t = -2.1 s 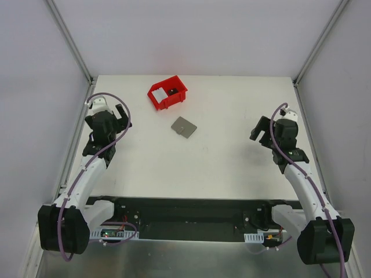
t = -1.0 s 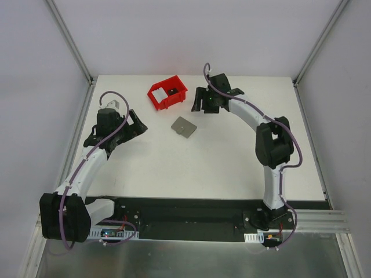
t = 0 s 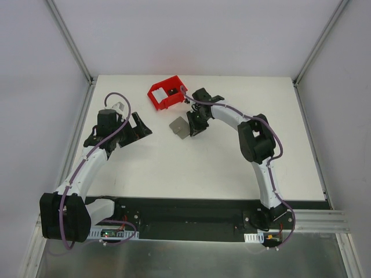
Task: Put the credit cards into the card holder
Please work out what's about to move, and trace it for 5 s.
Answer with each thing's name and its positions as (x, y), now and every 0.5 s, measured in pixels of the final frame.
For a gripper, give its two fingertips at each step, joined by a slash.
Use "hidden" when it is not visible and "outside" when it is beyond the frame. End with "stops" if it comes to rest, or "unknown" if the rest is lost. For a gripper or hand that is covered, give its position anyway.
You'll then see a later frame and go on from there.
grey card holder: (181, 127) (181, 128) (181, 128) (181, 138) (180, 151) (182, 164) (182, 164) (182, 165) stops
robot's left gripper: (136, 138)/(151, 131) (136, 139)/(151, 132) (136, 140)/(152, 134) (137, 142)/(152, 135) (147, 148)/(163, 144) (171, 155)/(182, 157) (177, 162)/(186, 164) (181, 163)/(183, 163) (183, 165)/(184, 165) (186, 167)/(186, 167) (190, 178)/(190, 178)
robot's right gripper: (192, 135)/(194, 135) (187, 129)/(196, 127) (182, 125)/(191, 123) (184, 134)/(184, 134) (188, 151)/(188, 151) (187, 160)/(187, 160) (187, 160)/(187, 160) (188, 160)/(188, 160) (188, 160)/(188, 160) (189, 160)/(189, 160) (189, 157)/(189, 157)

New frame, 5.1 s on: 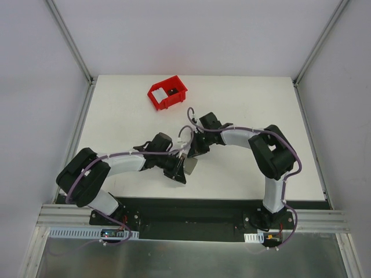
robot's left gripper: (186, 181)/(187, 181) (172, 167)/(181, 169) (160, 156)/(175, 155) (175, 142)/(187, 142) (177, 148)/(187, 149) (168, 163)/(178, 161) (169, 163)/(179, 161) (170, 168)/(181, 166) (160, 164)/(174, 162) (156, 163)/(171, 160) (154, 162)/(170, 159)
robot's right gripper: (189, 156)/(189, 156) (190, 158)/(191, 158) (186, 154)/(192, 151) (194, 170)/(201, 170) (183, 157)/(190, 158) (184, 145)/(192, 147) (188, 162)/(195, 164) (183, 157)/(190, 158) (182, 159)/(192, 158) (184, 161)/(193, 159) (186, 161)/(194, 159)

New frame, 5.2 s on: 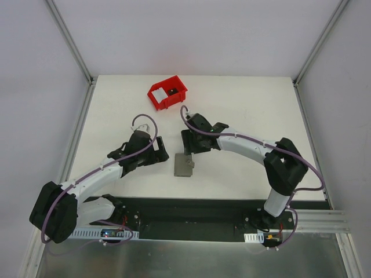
red plastic bin with cards: (168, 93) (168, 93) (168, 93) (168, 93) (168, 93) (173, 100) (182, 112) (190, 124) (193, 128) stops
robot's left gripper: (150, 159)/(168, 155) (158, 103)/(174, 105) (165, 88)/(178, 94) (170, 93)/(182, 98) (174, 95)/(184, 99) (179, 104)/(189, 108) (186, 115)/(196, 120) (197, 129)/(207, 134) (198, 132)/(208, 137) (182, 123)/(197, 129) (158, 136)/(176, 141)
robot's right gripper: (186, 153)/(198, 151) (196, 153)/(209, 152) (199, 158)/(212, 158) (200, 160)/(213, 159) (200, 160)/(213, 159) (200, 162)/(213, 162) (206, 154)/(219, 156) (211, 146)/(223, 150) (210, 132)/(222, 137) (209, 128)/(216, 131) (211, 125)/(215, 125)

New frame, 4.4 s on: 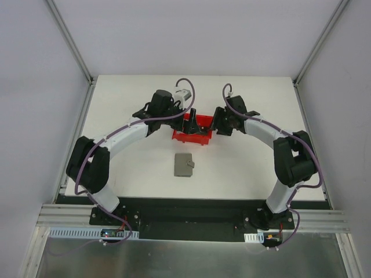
robot's left gripper: (187, 124)/(200, 130) (161, 133)/(178, 137) (153, 146)/(170, 149) (153, 152)/(170, 152) (154, 156)/(170, 155) (152, 158)/(168, 154) (151, 157)/(168, 154) (152, 160)/(169, 157) stops
robot's right gripper: (209, 129)/(217, 132) (211, 125)/(215, 126) (212, 124)/(213, 124) (210, 124)/(216, 124) (211, 129)/(216, 130) (192, 148)/(197, 148) (188, 146)/(193, 145) (186, 146)/(193, 145) (185, 160)/(195, 158) (185, 160)/(195, 158) (190, 161)/(194, 160)

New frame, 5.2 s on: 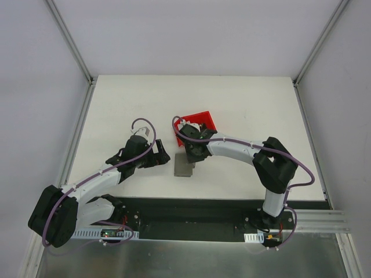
robot's left gripper: (153, 160)/(169, 157) (153, 160)/(170, 157) (157, 163)/(173, 160) (164, 161)/(178, 158) (167, 159)/(181, 156) (171, 161)/(178, 159) (173, 161)/(175, 161) (177, 161)/(177, 161) (182, 158)/(182, 158) (183, 162)/(184, 162) (184, 161)/(184, 161)
robot's right gripper: (191, 161)/(194, 161) (196, 162)/(196, 162) (189, 156)/(189, 156) (185, 157)/(185, 157) (185, 156)/(185, 156) (185, 155)/(185, 155) (186, 156)/(186, 156) (186, 156)/(186, 156) (190, 157)/(190, 157) stops

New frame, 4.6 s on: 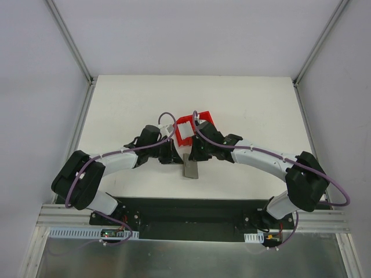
robot's left gripper: (184, 162)/(184, 162) (185, 159)/(185, 159) (183, 158)/(186, 158) (176, 159)/(184, 159) (173, 156)/(182, 155) (171, 158)/(178, 157) (172, 163)/(178, 162) (177, 161)/(179, 160) stops
robot's right gripper: (190, 158)/(190, 158) (193, 156)/(193, 156) (212, 167)/(212, 167) stops

